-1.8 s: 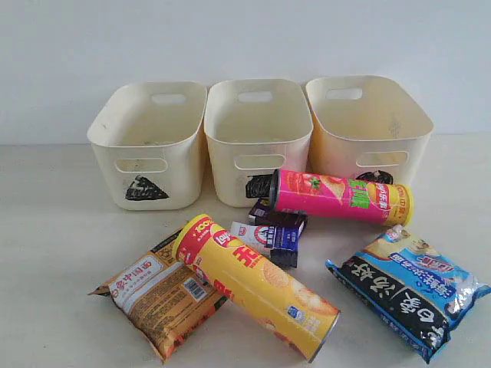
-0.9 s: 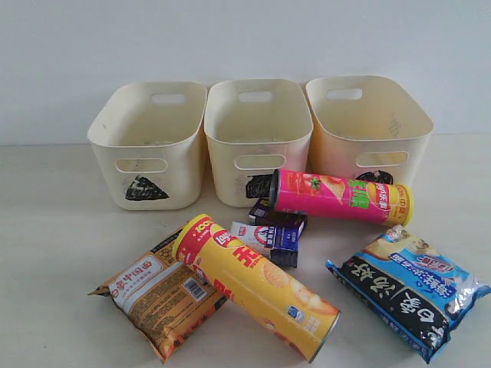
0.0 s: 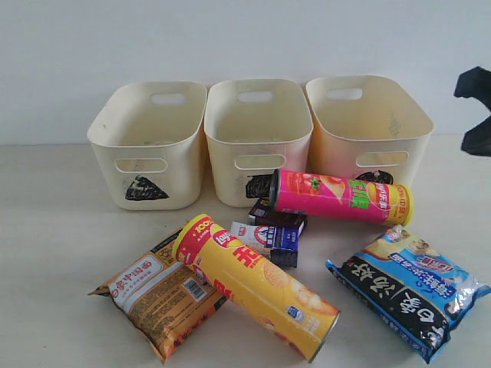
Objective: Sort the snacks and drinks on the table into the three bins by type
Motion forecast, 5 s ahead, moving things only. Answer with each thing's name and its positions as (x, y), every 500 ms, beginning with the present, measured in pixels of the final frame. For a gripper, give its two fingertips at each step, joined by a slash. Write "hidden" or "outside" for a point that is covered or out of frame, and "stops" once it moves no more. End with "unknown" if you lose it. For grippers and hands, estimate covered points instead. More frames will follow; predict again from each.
blue noodle packet: (409, 290) (409, 290) (409, 290) (409, 290) (409, 290) (409, 290) (409, 290) (407, 290) (393, 284) (377, 278) (386, 288)
robot's right gripper: (470, 139)/(470, 139) (477, 211)/(477, 211) outside (433, 220)/(433, 220) (420, 254)/(421, 256) (464, 277)/(488, 335) (456, 282)/(479, 339) (438, 266)/(456, 319) (432, 268)/(453, 319) (391, 252)/(421, 294) (390, 274)/(407, 291)

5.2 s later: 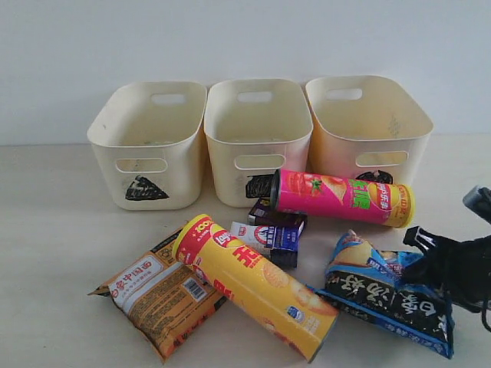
blue noodle packet: (389, 291) (404, 263) (415, 169) (415, 110) (412, 64) (371, 123) (371, 132) stops
robot's right gripper: (408, 279)/(427, 292) (425, 233)/(439, 240) (437, 151)/(451, 159) (487, 4)/outside (432, 35)/(444, 39) (386, 61)/(412, 68) (402, 29)/(428, 34) (421, 29)/(421, 29) outside (485, 143)/(485, 143) outside

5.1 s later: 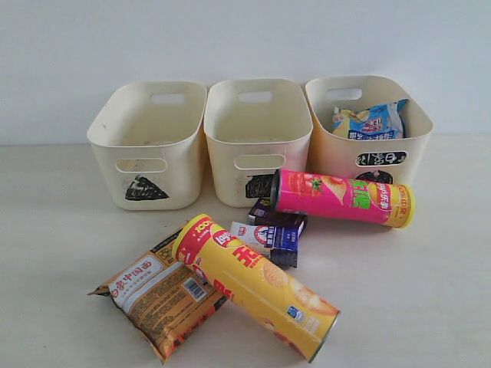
robot's left gripper: outside outside outside outside outside outside outside (72, 213)/(79, 212) (174, 203)/(206, 213) (239, 194)/(229, 289) (275, 252)/(255, 334)

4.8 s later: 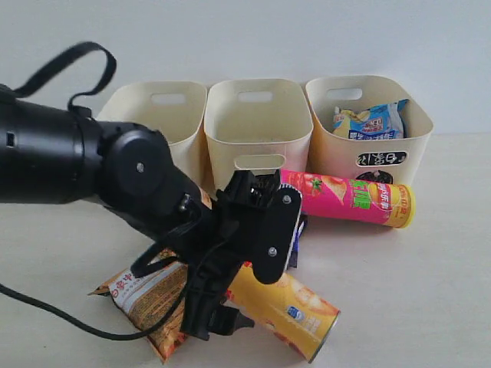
yellow chip can: (256, 287) (256, 288) (259, 225) (221, 103) (138, 52) (118, 51) (126, 76) (139, 96) (155, 150) stops
robot's left gripper: (272, 237)/(249, 324) (273, 264)/(257, 333) (272, 204)/(274, 261) (200, 68)/(249, 88) (106, 31)/(151, 21) (107, 51)/(147, 40) (121, 79)/(158, 74) (132, 97)/(167, 93) (122, 81)/(170, 77) (154, 43)/(157, 42) (188, 25)/(190, 24)

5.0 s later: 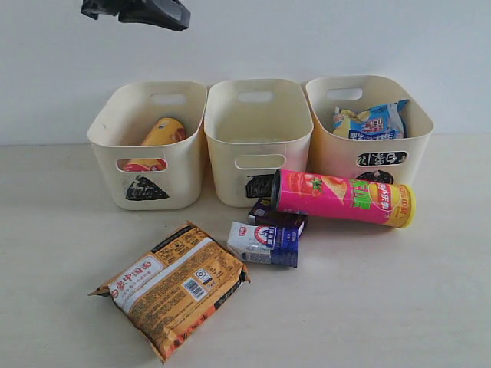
pink chip can: (343, 199) (343, 199) (343, 199) (343, 199) (343, 199) (343, 199) (343, 199) (344, 201) (347, 212) (351, 224) hidden
blue and white milk carton: (263, 245) (263, 245) (263, 245) (263, 245) (271, 202) (282, 150) (288, 92) (279, 42) (280, 90) (281, 139) (281, 158)
robot's left gripper: (188, 25)/(190, 24) (240, 154)/(242, 155) (264, 207)/(272, 250) (265, 220)/(270, 271) (264, 239)/(267, 267) (275, 202)/(282, 229) (275, 71)/(304, 83) (262, 40)/(293, 46) (262, 93)/(290, 97) (246, 90)/(293, 96) (283, 89)/(286, 89)

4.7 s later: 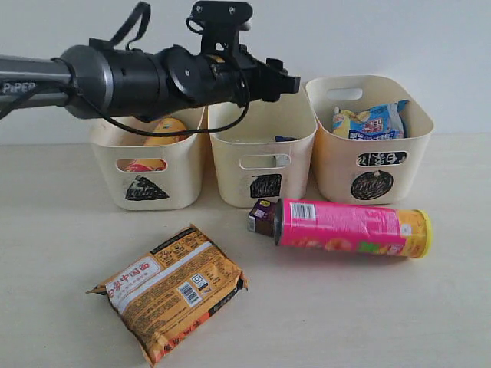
pink chip can: (352, 228) hidden hidden hidden hidden hidden hidden hidden hidden hidden (248, 219)
robot's left gripper: (253, 73)/(289, 77) (285, 145)/(287, 146) (285, 207)/(287, 209) (315, 227)/(317, 229) (335, 230)/(336, 233) (376, 353)/outside outside outside outside outside (255, 248)/(286, 305)

